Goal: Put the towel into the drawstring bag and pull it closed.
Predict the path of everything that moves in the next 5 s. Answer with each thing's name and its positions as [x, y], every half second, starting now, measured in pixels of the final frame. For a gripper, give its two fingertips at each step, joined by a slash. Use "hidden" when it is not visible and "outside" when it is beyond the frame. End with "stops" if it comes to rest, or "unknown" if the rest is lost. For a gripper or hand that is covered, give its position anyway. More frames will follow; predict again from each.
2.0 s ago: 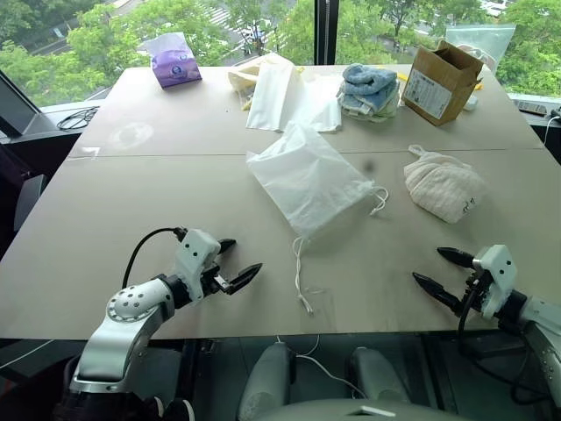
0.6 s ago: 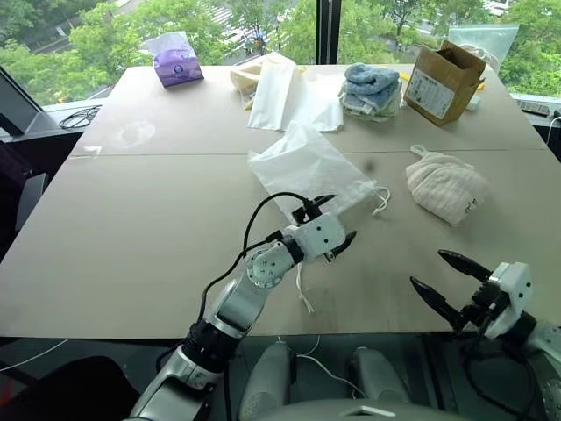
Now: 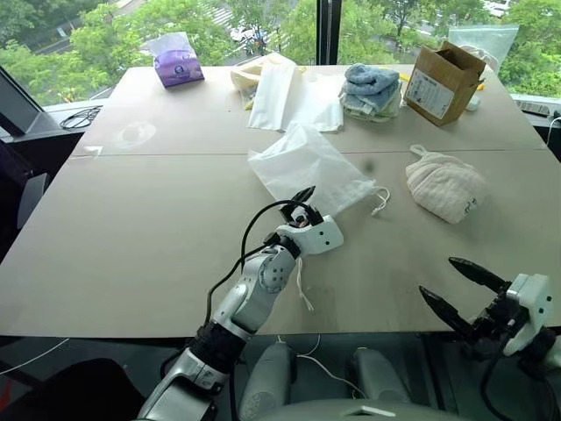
white drawstring bag: [309, 178] [303, 168] [286, 154] [279, 110] [282, 114] [251, 111] [214, 131] [209, 164] [209, 164] [201, 162] [219, 156]
left gripper: [315, 186]/[330, 219] [312, 184]/[319, 203] [301, 175]/[304, 177] [280, 121]/[282, 125] [263, 121]/[266, 124] [231, 115]/[235, 120] [216, 145]/[235, 159] [217, 177]/[252, 199] [220, 181]/[251, 203] [225, 188]/[231, 191] [231, 145]/[235, 148]
right gripper: [419, 286]/[449, 258] [415, 286]/[443, 253] [416, 257]/[450, 231] [416, 218]/[455, 199] [410, 218]/[448, 200] stops

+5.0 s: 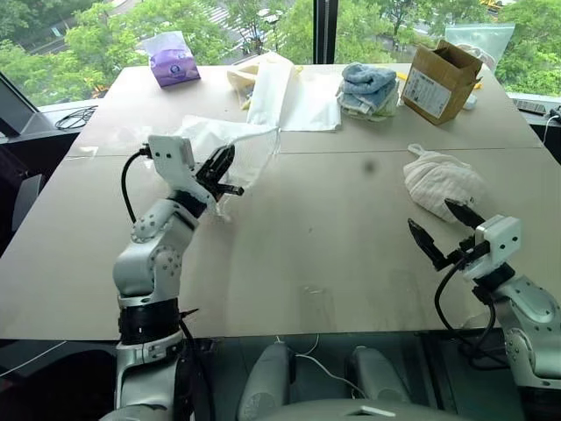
white drawstring bag: [219, 156] [243, 125] [239, 115] [234, 118] [233, 121] [230, 123] [229, 124] [229, 120] [283, 125] [302, 132] [283, 139]
cream towel: [445, 185] [445, 185] [444, 183] [441, 180] [438, 179] [438, 179] [438, 180] [435, 184] [362, 160] [345, 168] [326, 173]
left gripper: [231, 145]/[235, 148] [221, 105]/[224, 110] [211, 96]/[213, 99] [205, 96]/[208, 99] [206, 98]/[208, 102] [204, 100]/[206, 105] [202, 101]/[204, 105] [202, 96]/[205, 100] [264, 100]/[266, 103] [300, 107]/[302, 111] [324, 127]/[325, 130]
right gripper: [408, 218]/[444, 199] [403, 214]/[438, 195] [415, 206]/[446, 186] [437, 197]/[459, 173] [433, 182]/[454, 158] [430, 182]/[448, 170] [434, 182]/[444, 177] [434, 188]/[437, 184] [364, 159]/[366, 155] [346, 169]/[349, 166] [326, 171]/[328, 168]

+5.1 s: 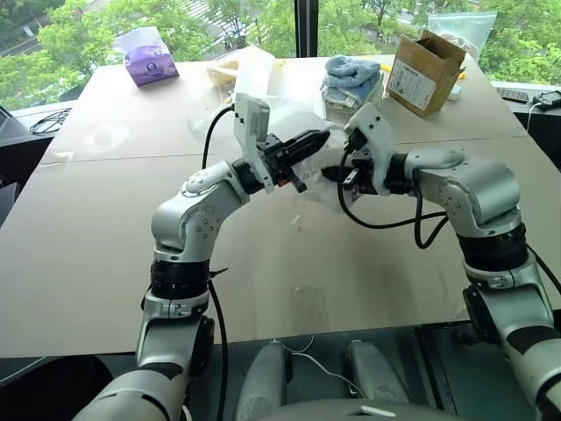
white drawstring bag: [279, 140] [300, 107] [332, 118] [324, 150] [328, 150] [328, 146] [326, 146] [336, 117] [334, 110] [332, 125] [327, 137]
cream towel: [323, 174] [337, 127] [349, 136] [337, 163] [337, 165] [337, 162] [334, 161] [344, 129] [337, 128] [335, 145] [331, 153]
left gripper: [329, 131]/[330, 134] [337, 140]/[337, 144] [334, 132]/[336, 135] [324, 119]/[325, 123] [323, 118]/[325, 122] [324, 118]/[326, 121] [324, 118]/[326, 121] [322, 76]/[324, 80] [316, 46]/[320, 50] [313, 63]/[316, 67] [304, 86]/[306, 89]
right gripper: [322, 172]/[324, 168] [341, 140]/[345, 134] [343, 146]/[355, 134] [331, 153]/[349, 144] [355, 151]/[378, 142] [366, 164]/[389, 151] [356, 155]/[375, 145] [377, 123]/[388, 120] [390, 70]/[398, 67] [386, 112]/[406, 105] [374, 146]/[401, 137]

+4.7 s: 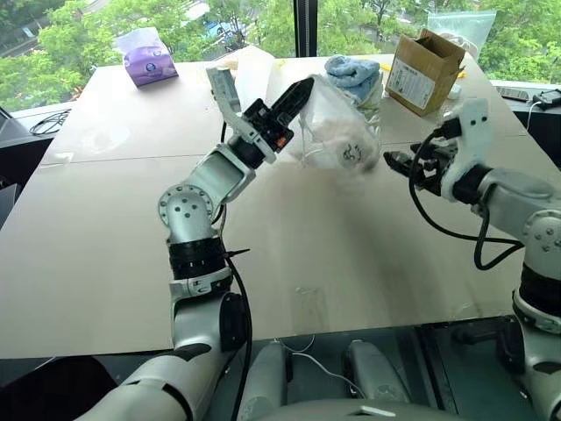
white drawstring bag: [334, 129] [323, 143] [312, 157] [302, 171] [299, 177] [298, 177] [297, 176] [300, 175] [305, 172] stops
cream towel: [339, 146] [326, 158] [318, 178] [311, 197] [309, 206] [307, 205] [306, 204] [307, 203] [309, 201] stops
left gripper: [311, 77]/[314, 81] [299, 91]/[302, 95] [293, 129]/[296, 132] [288, 167]/[290, 170] [284, 184]/[285, 187] [282, 182]/[284, 185] [281, 181]/[283, 183] [283, 181]/[285, 184] [285, 181]/[286, 184] [287, 188]/[288, 191] [289, 191]/[291, 194]
right gripper: [384, 154]/[410, 146] [368, 140]/[395, 132] [363, 160]/[381, 153] [358, 179]/[366, 175] [355, 194]/[361, 190] [347, 204]/[355, 199] [339, 213]/[349, 207] [351, 194]/[356, 190] [364, 170]/[369, 168] [379, 167]/[385, 163] [406, 160]/[411, 159]

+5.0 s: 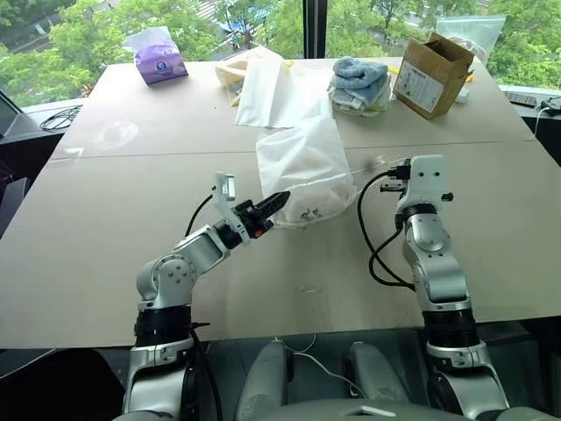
white drawstring bag: [306, 174] [304, 169] [305, 167] [307, 167] [308, 167] [308, 167] [308, 167] [307, 166] [310, 143] [323, 121] [341, 108]
cream towel: [311, 200] [312, 191] [315, 187] [317, 187] [317, 187] [317, 187] [317, 187] [313, 187] [310, 157] [322, 137] [339, 138]
left gripper: [289, 191]/[291, 194] [265, 201]/[280, 212] [265, 207]/[286, 223] [251, 205]/[274, 222] [242, 196]/[267, 213] [250, 183]/[276, 202] [243, 180]/[269, 197] [209, 168]/[238, 180] [158, 132]/[193, 143] [127, 90]/[167, 102] [108, 51]/[152, 67]
right gripper: [406, 160]/[411, 159] [410, 152]/[416, 150] [406, 151]/[412, 148] [401, 160]/[407, 158] [398, 169]/[404, 166] [394, 174]/[401, 172] [398, 173]/[404, 171] [403, 172]/[409, 170] [424, 153]/[431, 150] [467, 114]/[474, 112] [515, 71]/[522, 68]

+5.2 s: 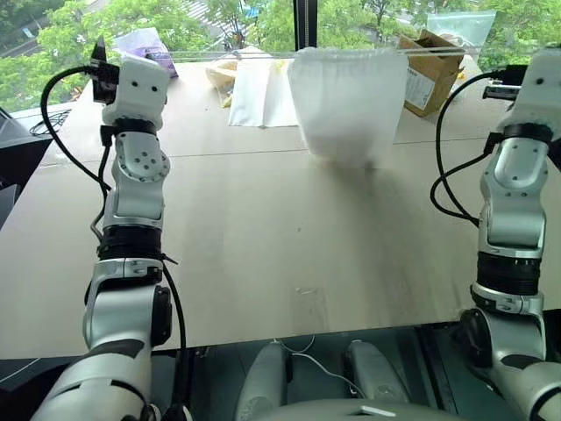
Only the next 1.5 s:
white drawstring bag: [348, 103] [343, 122] [334, 119] [333, 201]
cream towel: [346, 139] [342, 143] [337, 139] [334, 200]
left gripper: [101, 36]/[146, 53] [77, 76]/[122, 81] [77, 95]/[120, 90] [195, 196]/[215, 208]
right gripper: [535, 54]/[542, 51] [550, 80]/[557, 77] [543, 70]/[550, 68] [398, 226]/[409, 211]

